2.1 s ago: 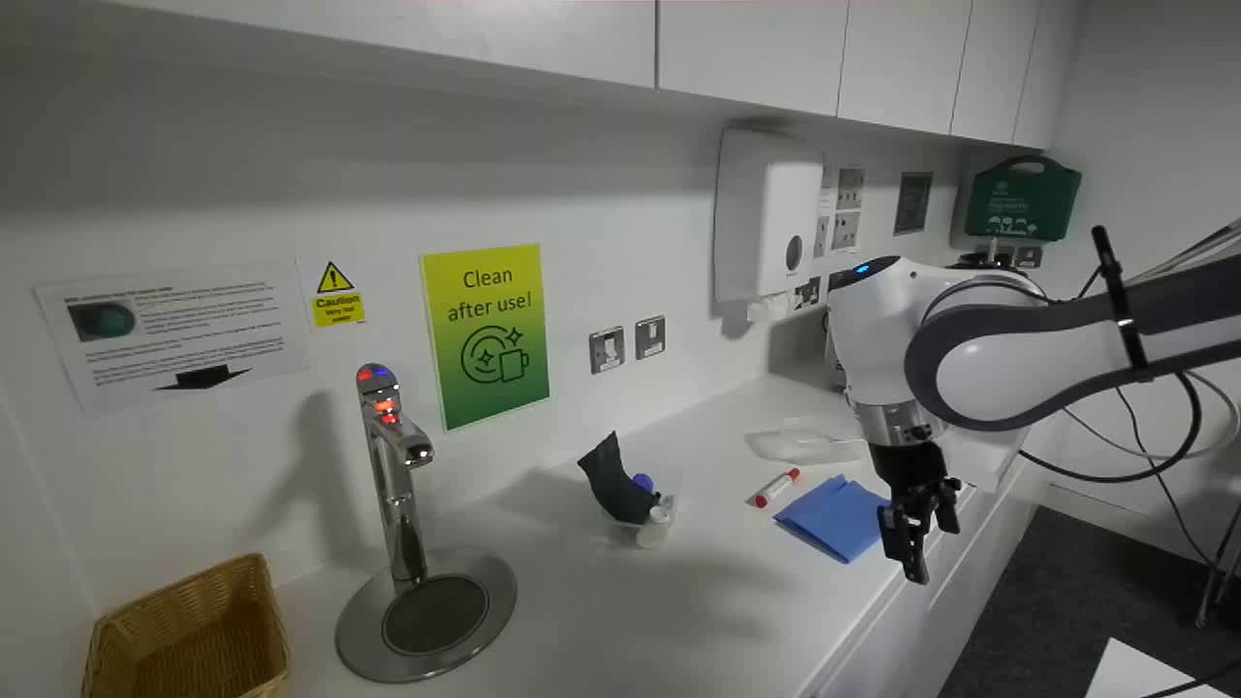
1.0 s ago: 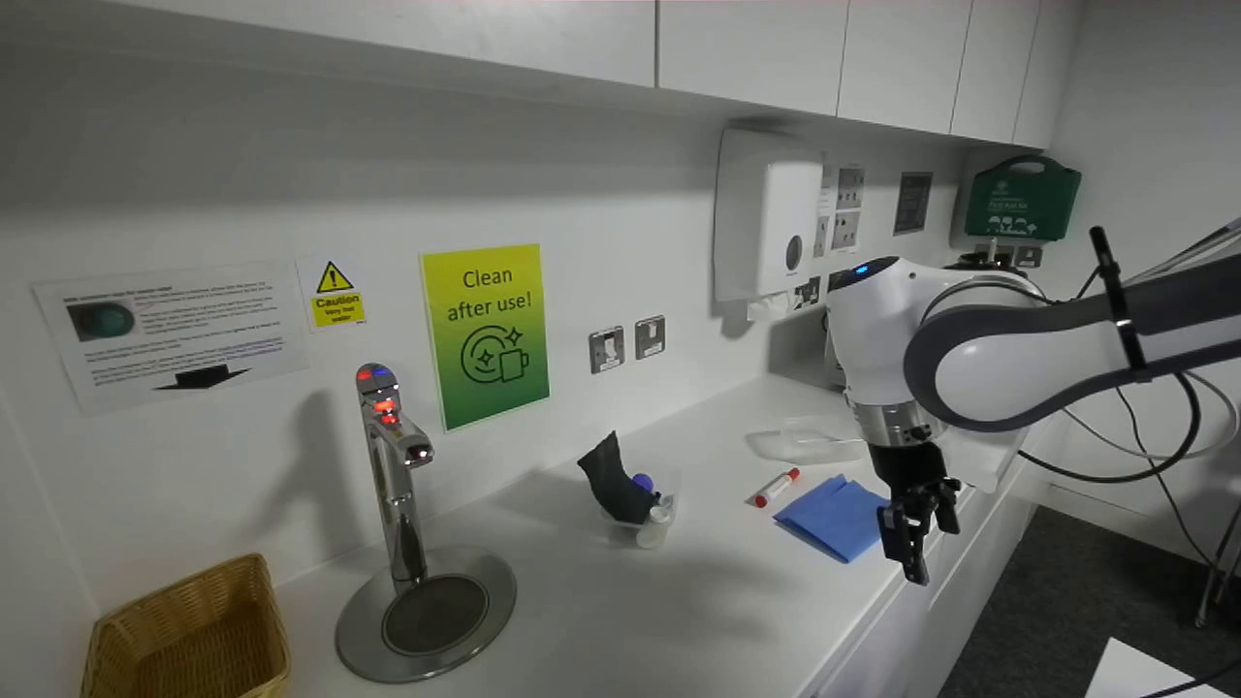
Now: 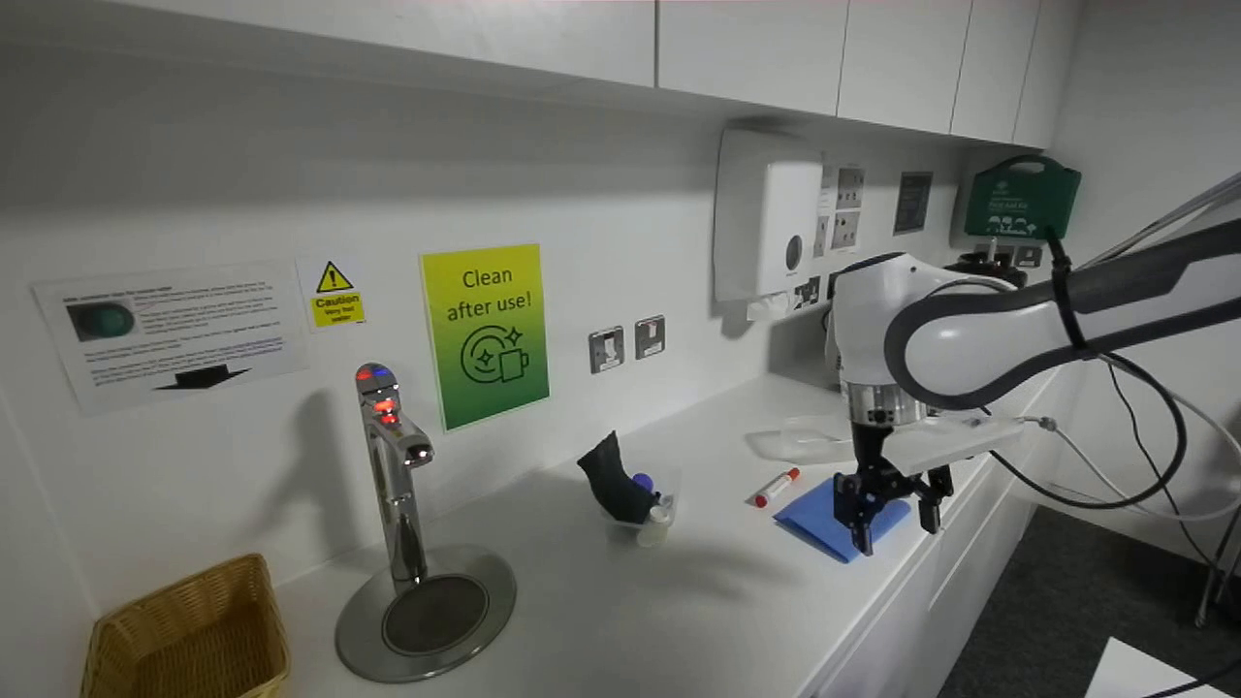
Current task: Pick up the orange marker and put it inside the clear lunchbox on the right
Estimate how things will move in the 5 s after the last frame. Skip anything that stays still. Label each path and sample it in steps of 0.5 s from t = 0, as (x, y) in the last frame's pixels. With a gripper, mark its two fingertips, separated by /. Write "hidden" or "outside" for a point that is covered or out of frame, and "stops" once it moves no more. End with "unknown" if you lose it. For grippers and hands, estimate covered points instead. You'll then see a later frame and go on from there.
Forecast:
gripper: (925, 530)/(866, 551) (894, 503)/(830, 501) (884, 497)/(821, 488) (883, 499)/(820, 487) (859, 494)/(805, 471) (840, 474)/(803, 447) (824, 468)/(786, 444) (815, 473)/(773, 450) (813, 483)/(770, 462) (806, 483)/(763, 463) (796, 486)/(753, 467)

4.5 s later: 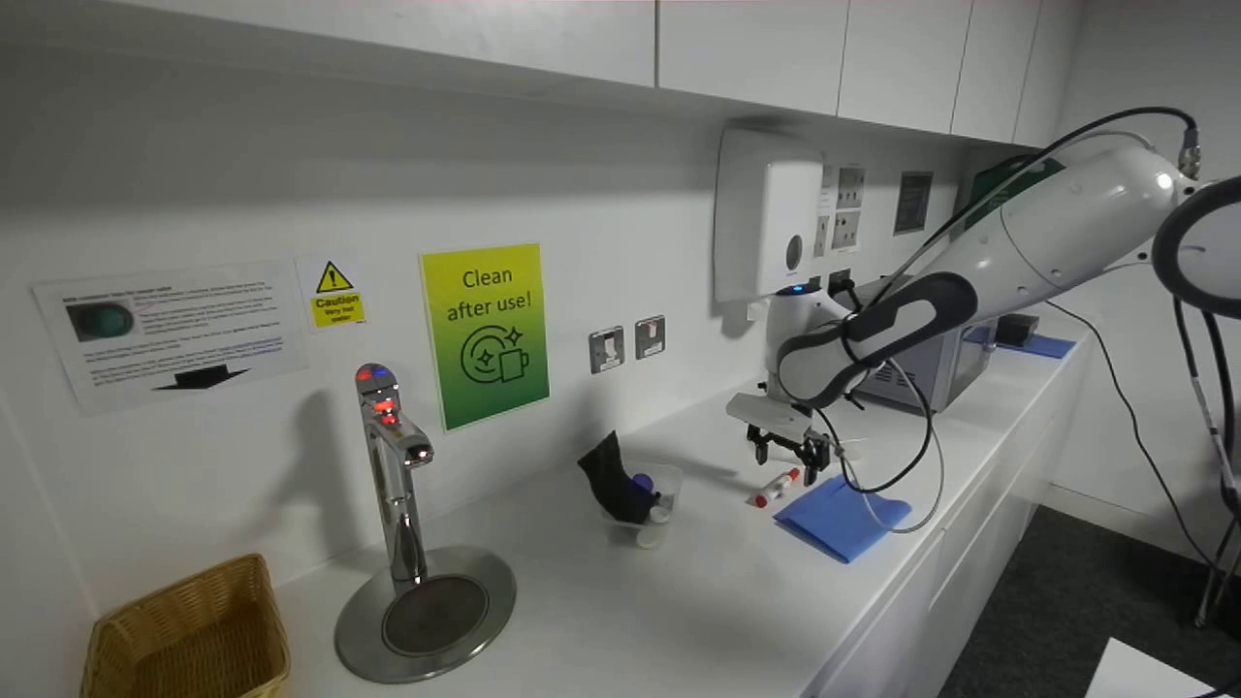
white marker with orange cap: (776, 487) (776, 487) (776, 487) (774, 477) (772, 462) (770, 446) (773, 426) (797, 420) (821, 418) (838, 415) (849, 418)
gripper: (806, 483)/(763, 463) (796, 486)/(753, 468) (785, 494)/(749, 478) (773, 490)/(762, 484) (772, 482)/(763, 477) (768, 455)/(759, 450) (770, 433)/(762, 427) (793, 428)/(787, 421) (817, 425)/(812, 419) (833, 421)/(828, 415) (845, 425)/(840, 420)

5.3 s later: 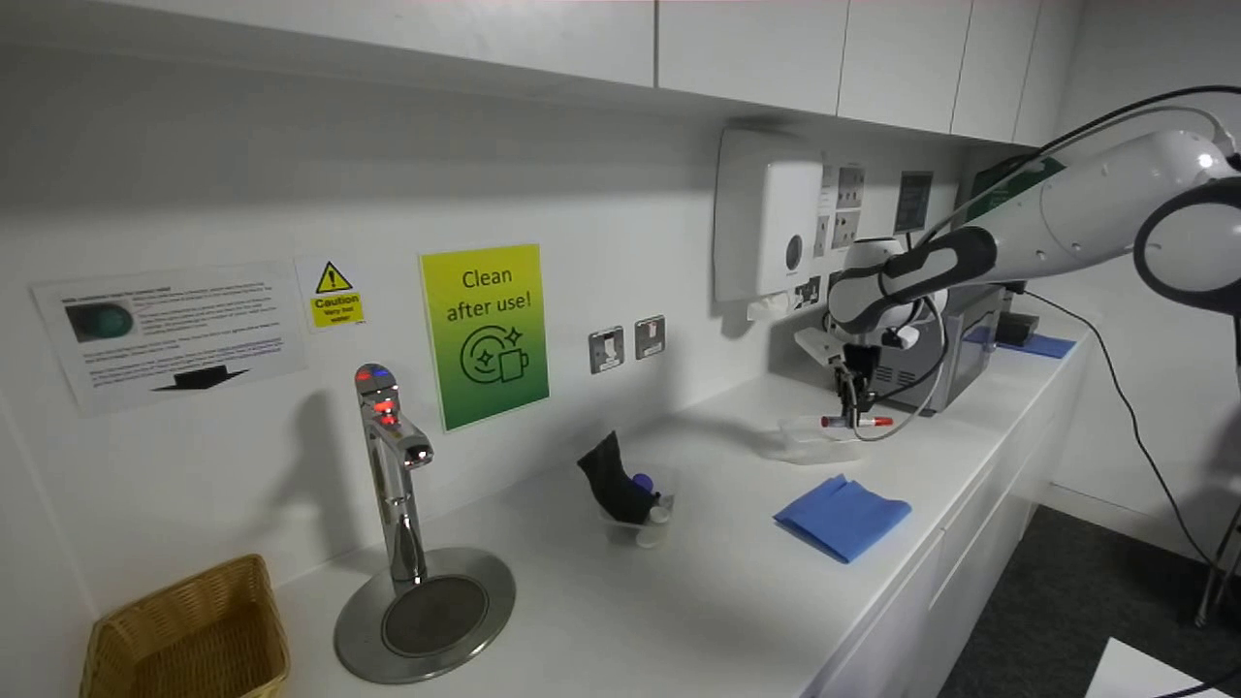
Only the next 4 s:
white marker with orange cap: (857, 421) (854, 414) (847, 414) (841, 417) (833, 419) (825, 421) (816, 427) (816, 444) (814, 444)
gripper: (852, 427)/(847, 422) (849, 419)/(845, 414) (842, 419)/(838, 415) (837, 423)/(833, 418) (830, 426)/(825, 422) (821, 427)/(816, 423) (815, 427)/(805, 419) (822, 430)/(801, 413) (816, 413)/(803, 394)

